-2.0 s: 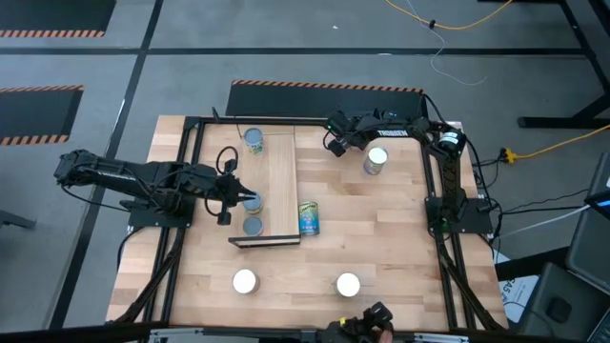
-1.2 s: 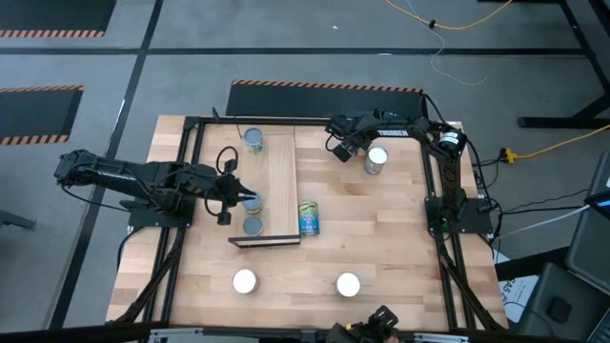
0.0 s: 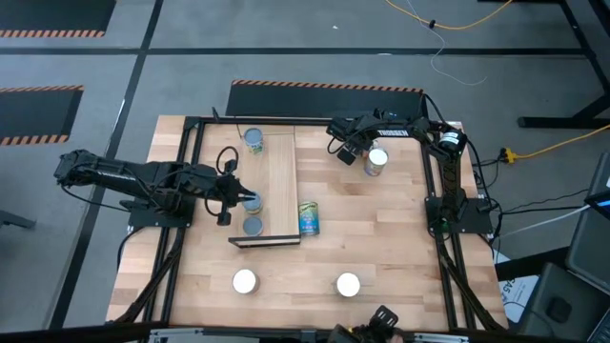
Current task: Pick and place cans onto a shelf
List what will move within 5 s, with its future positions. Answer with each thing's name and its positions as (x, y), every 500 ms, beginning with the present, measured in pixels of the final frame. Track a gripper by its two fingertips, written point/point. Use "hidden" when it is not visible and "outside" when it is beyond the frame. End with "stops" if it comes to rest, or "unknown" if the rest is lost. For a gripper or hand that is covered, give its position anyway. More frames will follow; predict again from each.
orange and green can: (369, 148) (369, 148) (369, 148) (369, 149) (370, 149) (371, 149) (373, 151) (374, 151) (345, 145) (323, 154) (314, 158)
robot's right gripper: (357, 144)/(362, 138) (355, 142)/(360, 136) (354, 144)/(359, 138) (358, 145)/(363, 138) (361, 146)/(366, 139) (364, 146)/(369, 139) (367, 142)/(368, 141) (367, 141)/(367, 141) (340, 134)/(340, 134) (313, 147)/(313, 147) (308, 149)/(308, 148)

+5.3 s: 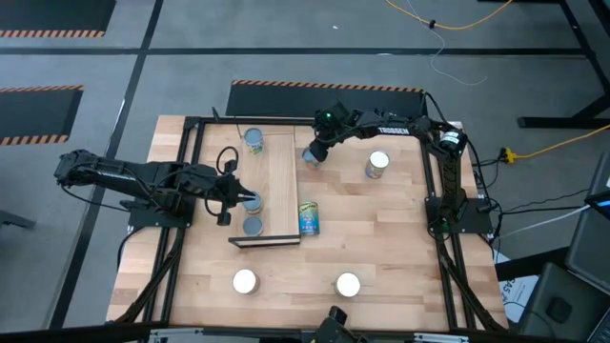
orange and green can: (312, 157) (313, 157) (315, 157) (315, 157) (315, 157) (315, 157) hidden hidden hidden (333, 165) (331, 164)
robot's right gripper: (310, 146)/(310, 146) (309, 146)/(310, 144) (306, 143)/(308, 140) (314, 161)/(314, 157) (314, 164)/(313, 160) (309, 161)/(312, 152) (308, 160)/(311, 150) (307, 164)/(310, 154) (312, 161)/(312, 161) (333, 174)/(333, 173) (334, 173)/(333, 171)

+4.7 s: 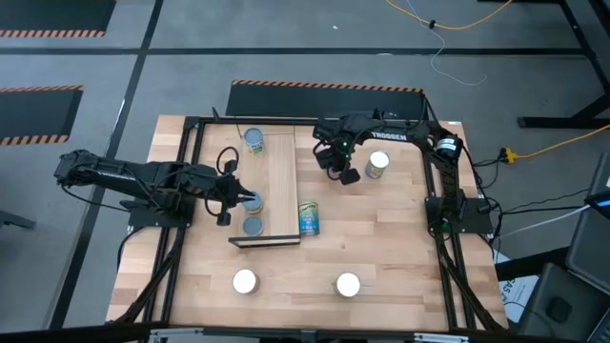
robot's right gripper: (334, 173)/(334, 172) (335, 172)/(334, 169) (336, 169)/(335, 166) (330, 166)/(330, 163) (323, 167)/(324, 157) (315, 163)/(320, 154) (318, 161)/(324, 154) (320, 161)/(322, 159) (330, 167)/(330, 167) (329, 182)/(328, 181) (328, 177)/(327, 175)

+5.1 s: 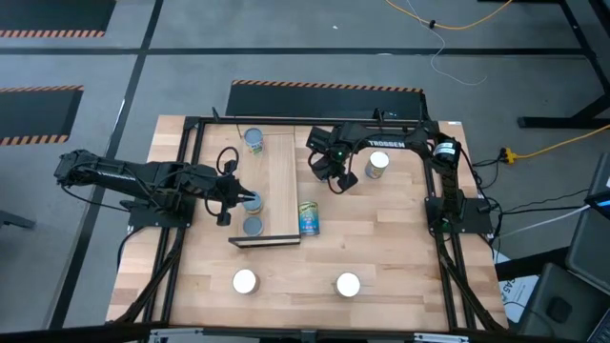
orange and green can: (324, 171) (323, 171) (320, 171) (319, 170) (319, 170) hidden hidden hidden hidden hidden (285, 162)
robot's right gripper: (328, 177)/(327, 175) (327, 176)/(326, 175) (324, 176)/(323, 174) (323, 175)/(321, 173) (323, 176)/(320, 172) (321, 176)/(316, 167) (314, 175)/(312, 165) (314, 178)/(312, 169) (311, 173)/(311, 173) (312, 162)/(312, 162) (298, 163)/(298, 162)

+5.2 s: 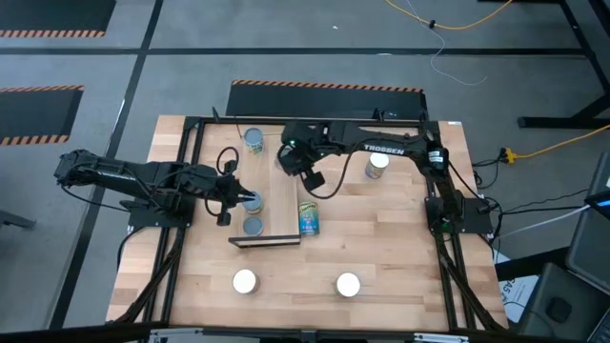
orange and green can: (285, 162) (273, 171) (272, 174) (271, 174) (271, 173) (274, 174) (276, 176) (274, 175) (272, 175) (269, 174) (266, 174)
robot's right gripper: (290, 167)/(290, 166) (277, 178)/(277, 178) (275, 183)/(275, 182) (275, 183)/(275, 182) (277, 185)/(274, 181) (277, 185)/(274, 180) (291, 182)/(288, 177) (291, 179)/(290, 173) (286, 181)/(287, 175) (281, 177)/(282, 172) (279, 176)/(281, 171)

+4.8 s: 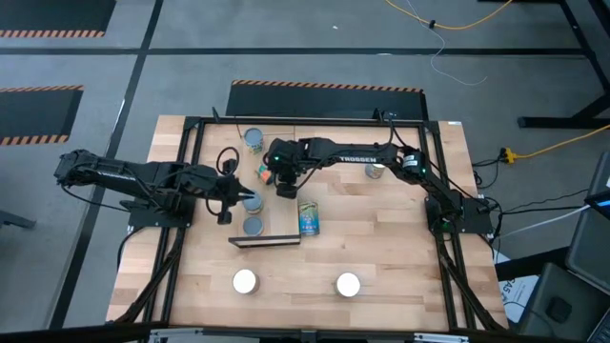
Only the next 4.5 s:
orange and green can: (267, 174) (264, 174) (264, 174) (264, 175) (263, 175) (262, 176) (264, 177) (278, 179) (291, 183) (295, 191)
robot's right gripper: (280, 177)/(281, 172) (279, 174)/(280, 169) (279, 174)/(280, 169) (277, 174)/(279, 169) (274, 174)/(276, 169) (271, 174)/(273, 169) (272, 172)/(272, 171) (284, 171)/(284, 170) (305, 183)/(305, 182) (311, 186)/(312, 185)

